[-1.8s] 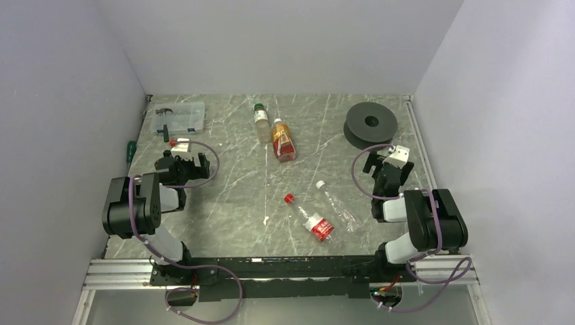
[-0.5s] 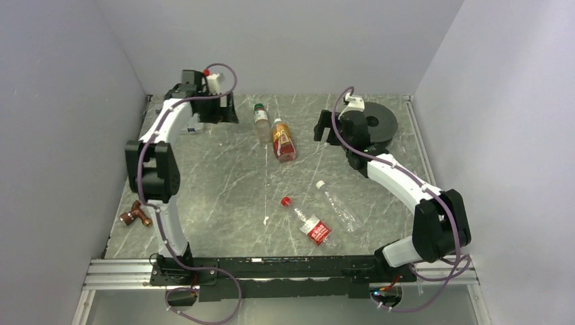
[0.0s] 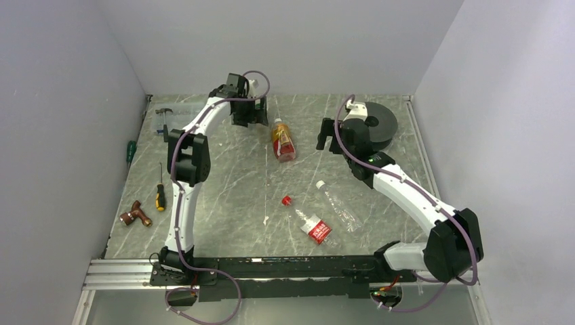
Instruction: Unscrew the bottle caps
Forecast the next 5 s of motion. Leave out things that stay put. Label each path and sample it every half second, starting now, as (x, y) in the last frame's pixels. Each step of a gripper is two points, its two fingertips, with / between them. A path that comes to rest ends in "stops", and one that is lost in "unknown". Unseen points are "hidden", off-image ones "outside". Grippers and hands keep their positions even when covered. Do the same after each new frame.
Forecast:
small brown drink bottle with white label: (261, 123) (266, 118) (264, 125) (260, 140) (257, 155) (255, 168) (260, 159) (264, 151) (266, 139) (263, 141) (260, 143)
green bottle cap: (259, 107) (273, 107) (272, 114) (272, 136) (269, 154) (262, 161) (266, 153) (271, 145) hidden hidden hidden
amber tea bottle with red label and white cap: (283, 141) (283, 141) (283, 141) (288, 146) (291, 150) stops
robot's left gripper: (248, 126)/(268, 125) (248, 132)/(263, 132) (248, 136)/(261, 137) (243, 128)/(255, 132) (238, 165)/(250, 169) (232, 179)/(249, 189) (238, 172)/(255, 184) (245, 180)/(255, 187) (257, 134)/(266, 145) (262, 146)/(268, 158) (264, 147)/(269, 161)
robot's right gripper: (320, 136)/(346, 138) (321, 139)/(346, 142) (318, 145)/(341, 147) (288, 124)/(307, 129) (280, 139)/(300, 145) (285, 139)/(306, 145) (296, 135)/(317, 143) (297, 138)/(317, 146) (278, 122)/(298, 128) (277, 119)/(294, 118) (260, 126)/(272, 123)

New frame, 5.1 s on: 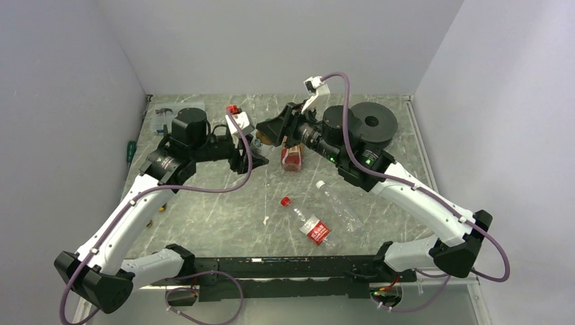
small brown drink bottle with white label: (259, 144) (258, 147) (254, 143) (252, 141) (249, 139) (252, 140) (255, 143) (258, 142) (255, 137) stops
robot's left gripper: (264, 147)/(269, 161) (258, 145)/(270, 170) (258, 152)/(266, 166) (255, 150)/(263, 161) (250, 147)/(260, 157) (253, 150)/(262, 160) (262, 157)/(268, 169) (267, 161)/(270, 174) (252, 146)/(260, 158) stops
robot's right gripper: (258, 125)/(268, 122) (253, 132)/(265, 128) (247, 126)/(260, 122) (245, 121)/(264, 119) (245, 115)/(265, 114) (247, 117)/(260, 116) (253, 121)/(264, 117) (257, 129)/(264, 120) (254, 99)/(281, 93) (247, 112)/(267, 108) (248, 112)/(260, 110)

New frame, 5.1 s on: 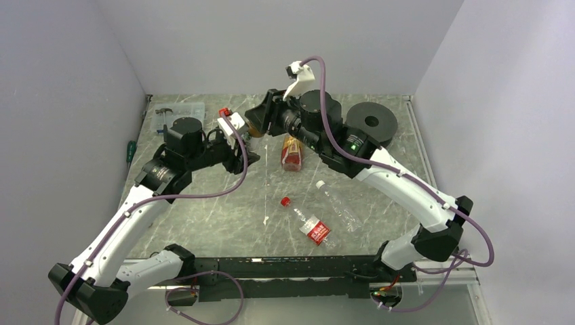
small brown drink bottle with white label: (252, 135) (264, 150) (263, 146) (256, 137) (256, 139) (260, 146) (262, 155) (260, 159) (260, 160) (259, 156) (259, 152)
green bottle cap: hidden (270, 132) (268, 129) hidden hidden hidden hidden hidden hidden hidden (336, 178)
robot's left gripper: (251, 145)/(260, 157) (267, 165)/(270, 178) (266, 161)/(269, 174) (252, 145)/(260, 158) (250, 145)/(258, 158) (263, 162)/(266, 177) (263, 170)/(265, 185) (262, 173)/(263, 188) (262, 173)/(263, 188) (262, 171)/(264, 185) (261, 167)/(265, 180)
robot's right gripper: (248, 112)/(259, 110) (260, 129)/(266, 122) (260, 124)/(276, 108) (249, 114)/(273, 107) (251, 115)/(262, 112) (264, 112)/(273, 106) (313, 116)/(324, 115) (339, 156)/(350, 158) (339, 169)/(349, 171) (325, 154)/(347, 160) (283, 133)/(299, 120)

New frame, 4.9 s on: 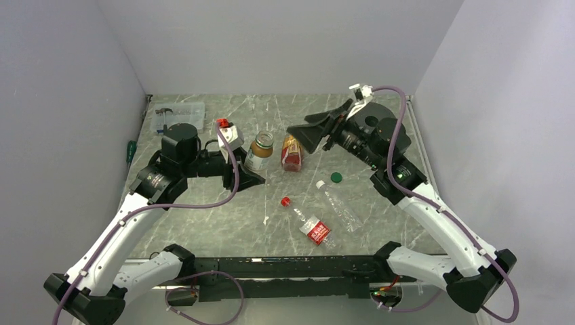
small brown drink bottle with white label: (259, 152) (258, 152) (258, 151) (260, 148) hidden hidden hidden (244, 140) stops
robot's left gripper: (261, 166)/(265, 180) (261, 168)/(265, 181) (256, 158)/(266, 182) (223, 151)/(245, 169) (219, 158)/(241, 176) (218, 160)/(239, 178) (218, 160)/(240, 178) (219, 159)/(240, 178) (222, 156)/(244, 174) stops
robot's right gripper: (288, 128)/(305, 117) (256, 145)/(266, 130) (251, 141)/(257, 134) (249, 137)/(258, 132) (237, 128)/(246, 124) (235, 124)/(245, 121) (231, 131)/(253, 124) (234, 117)/(259, 110) (280, 102)/(304, 104) (285, 133)/(308, 135) (280, 144)/(303, 146)

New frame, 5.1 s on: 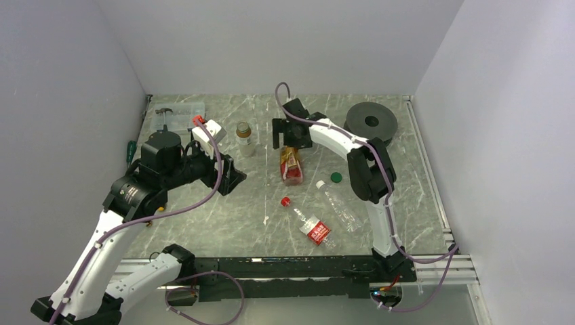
amber tea bottle with red label and white cap: (290, 163) (289, 168) (281, 154) (264, 140) (252, 140) (250, 144) (252, 148) (252, 151) (251, 152) (248, 156) (244, 161)
robot's left gripper: (225, 157)/(246, 175) (226, 158)/(246, 176) (231, 159)/(251, 176) (240, 153)/(259, 169) (241, 149)/(260, 165) (242, 146)/(260, 162) (250, 150)/(259, 162) (250, 157)/(258, 171) (248, 155)/(257, 170) (247, 150)/(263, 172) (253, 157)/(260, 170)
robot's right gripper: (276, 148)/(299, 148) (279, 157)/(298, 155) (278, 146)/(293, 145) (250, 115)/(270, 113) (239, 120)/(261, 118) (236, 123)/(258, 122) (242, 119)/(271, 117) (258, 103)/(283, 101) (253, 121)/(262, 120) (247, 128)/(255, 126) (236, 137)/(252, 130)

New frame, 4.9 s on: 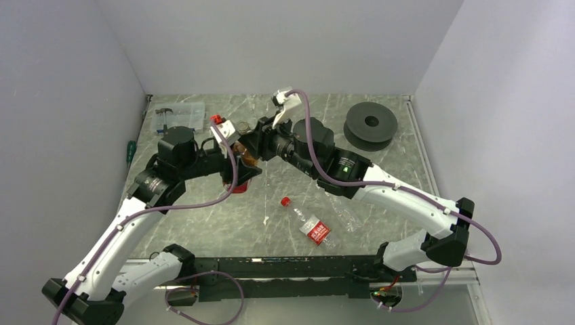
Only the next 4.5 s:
amber tea bottle with red label and white cap: (244, 162) (241, 161) (242, 159) (242, 157) (241, 157) (242, 157) (249, 163) (246, 151) (242, 148) (242, 147)
robot's left gripper: (253, 156)/(262, 170) (249, 157)/(256, 171) (248, 152)/(256, 167) (248, 148)/(256, 162) (248, 149)/(256, 163) (257, 149)/(263, 163) (268, 164)/(267, 179) (256, 142)/(263, 156) (251, 140)/(259, 152) (250, 139)/(259, 152)
robot's right gripper: (241, 136)/(249, 132) (239, 129)/(259, 124) (237, 135)/(255, 128) (237, 136)/(251, 131) (241, 135)/(250, 132) (238, 129)/(245, 124) (244, 145)/(246, 135) (250, 117)/(271, 104) (244, 117)/(260, 111) (242, 118)/(254, 114)

